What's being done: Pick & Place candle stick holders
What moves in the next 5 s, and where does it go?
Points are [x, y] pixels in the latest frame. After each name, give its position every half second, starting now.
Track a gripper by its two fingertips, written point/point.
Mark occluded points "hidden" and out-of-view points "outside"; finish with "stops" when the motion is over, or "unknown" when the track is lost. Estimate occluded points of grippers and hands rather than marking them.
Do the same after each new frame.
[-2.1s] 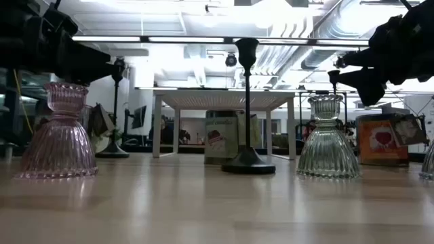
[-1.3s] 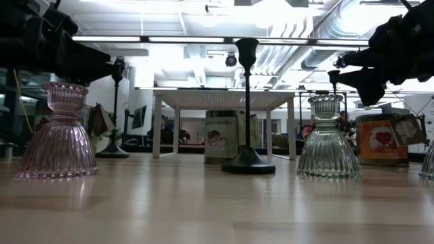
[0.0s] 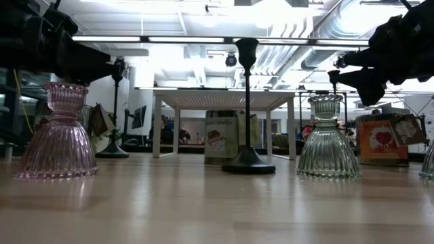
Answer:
robot's right gripper: [344, 65]/[335, 79] [344, 65]/[335, 79] [344, 65]/[335, 79] [344, 65]/[335, 79] [344, 65]/[335, 79] [343, 65]/[335, 79] [339, 66]/[333, 81] [328, 85]/[333, 93] [339, 92]/[350, 94] [337, 90]/[350, 92] [331, 93]/[343, 96]

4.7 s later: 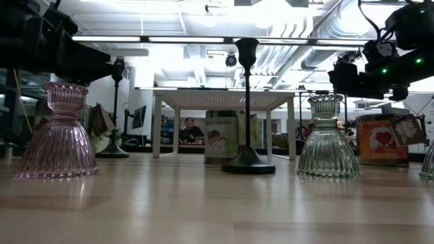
black metal candlestick holder: [335, 117] [335, 117] [335, 117] [335, 117] [335, 115] [325, 95] [312, 62] [286, 60] [256, 66] stops
robot's right gripper: [334, 92]/[346, 94] [327, 94]/[339, 97] [326, 96]/[333, 98] [329, 97]/[331, 97] [331, 94]/[331, 95] [323, 77]/[323, 77] [312, 42]/[312, 42] [276, 35]/[276, 35] [253, 57]/[253, 57] stops

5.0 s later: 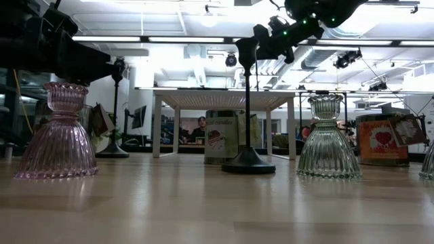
robot's right gripper: [253, 59]/[253, 59] [254, 62]/[254, 63] [254, 68]/[257, 70] [273, 59]/[280, 64] [291, 71]/[295, 78] [294, 61]/[292, 71] [299, 54]/[290, 66] [314, 62]/[295, 73] [286, 70]/[267, 81] [253, 89]/[242, 97] [247, 71]/[236, 80]

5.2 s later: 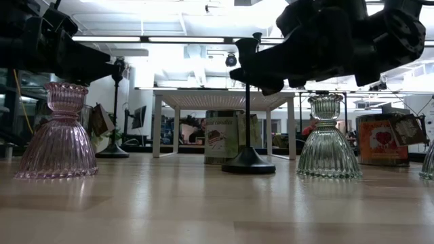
black metal candlestick holder: [248, 106] [248, 106] [248, 106] [248, 106] [250, 99] [242, 64] [223, 34] [221, 52] [221, 67] [223, 75] [226, 77]
robot's right gripper: [243, 63]/[232, 73] [245, 75]/[234, 84] [240, 81]/[233, 86] [239, 87]/[236, 89] [237, 88]/[237, 88] [238, 20]/[238, 21] [209, 31]/[209, 32] [208, 47]/[208, 47] [223, 63]/[223, 63] [222, 68]/[223, 68] [224, 69]/[224, 69]

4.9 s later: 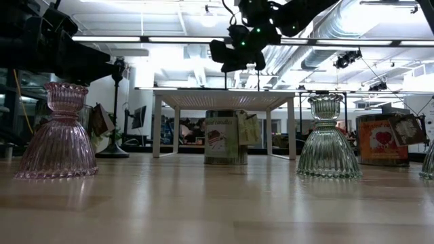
robot's right gripper: [224, 69]/[224, 69] [223, 70]/[223, 70] [223, 71]/[225, 71] [218, 71]/[229, 73] [223, 71]/[234, 73] [259, 75]/[265, 79] [326, 96]/[335, 102] [379, 104]/[384, 107] [383, 117]/[387, 119] [384, 124]/[389, 125] [383, 126]/[388, 127]

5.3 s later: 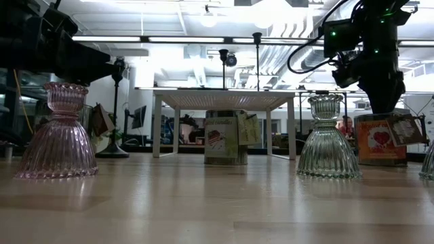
candle tin with orange label: [381, 140] [381, 140] [381, 140] [380, 140] [373, 140] [372, 140] [371, 137] [366, 124] [349, 100] [312, 68] [291, 69]
robot's right gripper: [383, 126]/[387, 127] [384, 127]/[386, 127] [385, 127]/[385, 127] [385, 127]/[385, 127] [377, 127]/[377, 127] [376, 126]/[376, 126] [374, 121]/[374, 121] [372, 116]/[372, 116] [353, 79]/[353, 79] [312, 54]/[312, 54] [286, 60]/[286, 60]

